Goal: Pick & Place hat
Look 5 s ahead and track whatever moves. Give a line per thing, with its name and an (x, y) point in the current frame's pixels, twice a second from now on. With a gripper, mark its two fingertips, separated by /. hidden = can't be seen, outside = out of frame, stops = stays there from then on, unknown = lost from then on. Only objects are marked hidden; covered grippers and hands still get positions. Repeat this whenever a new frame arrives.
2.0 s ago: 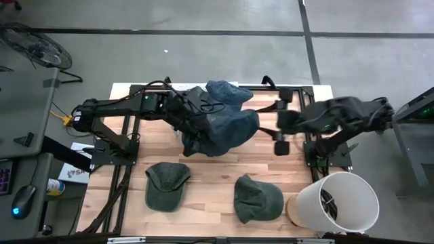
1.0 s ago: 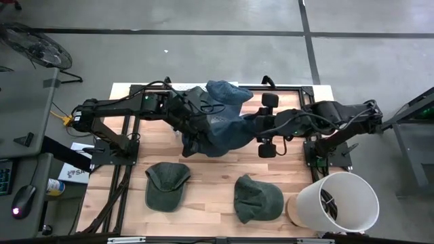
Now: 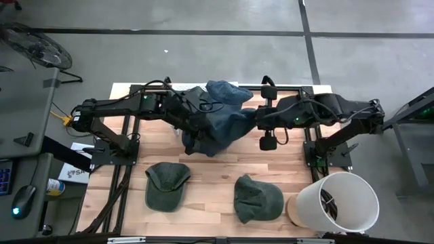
navy blue cap: (231, 125) (238, 116) (233, 109) (229, 102) (225, 98) stops
robot's left gripper: (215, 136)/(215, 140) (196, 98)/(198, 104) (188, 93)/(190, 100) (186, 95)/(188, 102) (180, 96)/(182, 102) stops
robot's right gripper: (243, 118)/(243, 118) (248, 101)/(248, 101) (237, 94)/(237, 94) (233, 87)/(233, 87) (228, 83)/(228, 83) (227, 77)/(227, 77) (225, 74)/(225, 74) (223, 74)/(223, 74) (221, 75)/(221, 75) (221, 85)/(221, 85) (220, 85)/(222, 80)

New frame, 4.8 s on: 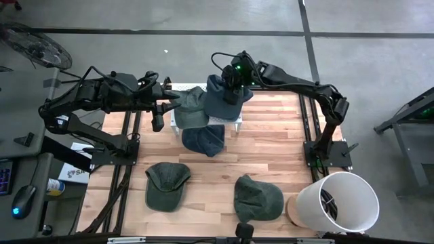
robot's left gripper: (180, 97)/(181, 104) (180, 97)/(182, 104) (180, 97)/(182, 104) (180, 97)/(182, 104) (179, 99)/(180, 105) (176, 103)/(178, 109) (175, 111)/(176, 117) (178, 131)/(178, 136) (181, 132)/(181, 138) stops
robot's right gripper: (221, 85)/(221, 83) (218, 86)/(221, 77) (223, 86)/(228, 76) (226, 83)/(230, 73) (229, 86)/(233, 75) (233, 119)/(235, 107) (235, 150)/(236, 138) (246, 184)/(247, 173) (261, 203)/(261, 192) (263, 204)/(262, 193) (260, 203)/(259, 192)

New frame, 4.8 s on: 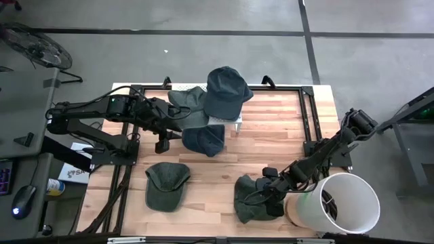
dark green cap: (258, 199) (257, 197) (256, 195) (253, 188) (247, 170) (242, 152) (239, 139) (237, 136) (237, 134) stops
robot's left gripper: (181, 132)/(181, 138) (181, 132)/(181, 138) (181, 132)/(181, 137) (186, 129)/(187, 135) (196, 118)/(197, 123) (209, 117)/(211, 122) (216, 123)/(218, 126) (218, 126)/(221, 129) (221, 131)/(223, 133) (222, 128)/(224, 131) (222, 127)/(226, 133)
robot's right gripper: (262, 205)/(260, 194) (259, 201)/(257, 190) (257, 196)/(256, 187) (256, 188)/(256, 188) (248, 171)/(248, 171) (245, 149)/(245, 149) (245, 140)/(245, 140) (242, 137)/(242, 137) (241, 136)/(241, 136) (246, 132)/(246, 132) (246, 134)/(246, 134)

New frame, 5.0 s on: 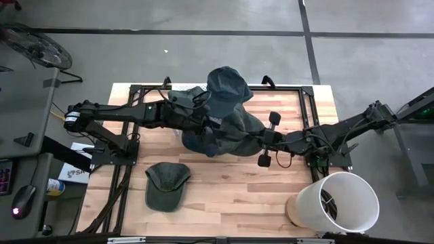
dark green cap: (239, 132) (239, 132) (239, 132) (217, 139) (210, 146) (182, 126) (180, 123) (182, 115) (184, 114) (183, 116) (182, 120)
robot's left gripper: (222, 127)/(226, 133) (223, 129)/(224, 130) (224, 130)/(224, 131) (224, 136)/(224, 136) (203, 140)/(204, 140) (182, 125)/(182, 126) (176, 122)/(176, 123) (176, 116)/(175, 117) (171, 109)/(170, 110) (165, 110)/(164, 112) (165, 114)/(164, 116)
robot's right gripper: (246, 134)/(246, 134) (245, 134)/(245, 134) (245, 135)/(245, 134) (247, 140)/(248, 133) (248, 141)/(250, 132) (248, 142)/(250, 133) (249, 138)/(251, 130) (250, 133)/(252, 126) (250, 130)/(254, 124) (250, 129)/(254, 123) (250, 125)/(254, 119)

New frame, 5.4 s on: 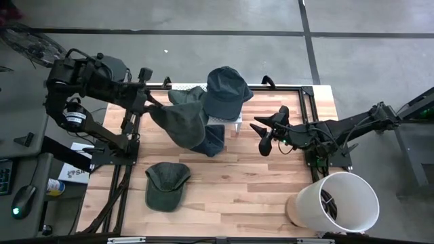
dark green cap: (180, 123) (184, 106) (185, 102) (186, 99) (185, 102) (183, 105) (182, 105) (183, 103) (185, 101) stops
robot's left gripper: (166, 109)/(165, 110) (169, 95)/(169, 96) (172, 85)/(171, 86) (177, 84)/(176, 85) (175, 87)/(175, 88) (173, 91)/(172, 92) (172, 90)/(172, 91) (179, 81)/(179, 82) (187, 77)/(187, 78) (188, 75)/(188, 77) (186, 72)/(187, 74)

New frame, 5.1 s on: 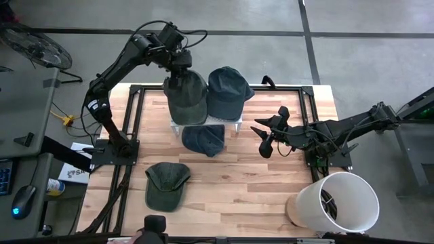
navy blue cap: (203, 139) (203, 139) (203, 139) (203, 139) (203, 139) (203, 139) (203, 139) (203, 139) (207, 142) (218, 150) (230, 160)
robot's left gripper: (187, 71)/(187, 75) (189, 69)/(189, 79) (184, 60)/(188, 70) (182, 76)/(186, 86) (179, 91)/(182, 102) (180, 95)/(182, 107) (180, 95)/(182, 107) (180, 95)/(182, 107) (180, 96)/(182, 107) (180, 96)/(182, 108) (198, 107)/(197, 119)
robot's right gripper: (251, 127)/(254, 121) (251, 128)/(254, 122) (250, 133)/(252, 126) (245, 150)/(245, 142) (231, 161)/(230, 153) (222, 155)/(221, 145) (221, 149)/(221, 140) (221, 148)/(221, 141) (220, 150)/(221, 148) (230, 157)/(230, 155) (237, 154)/(238, 152)

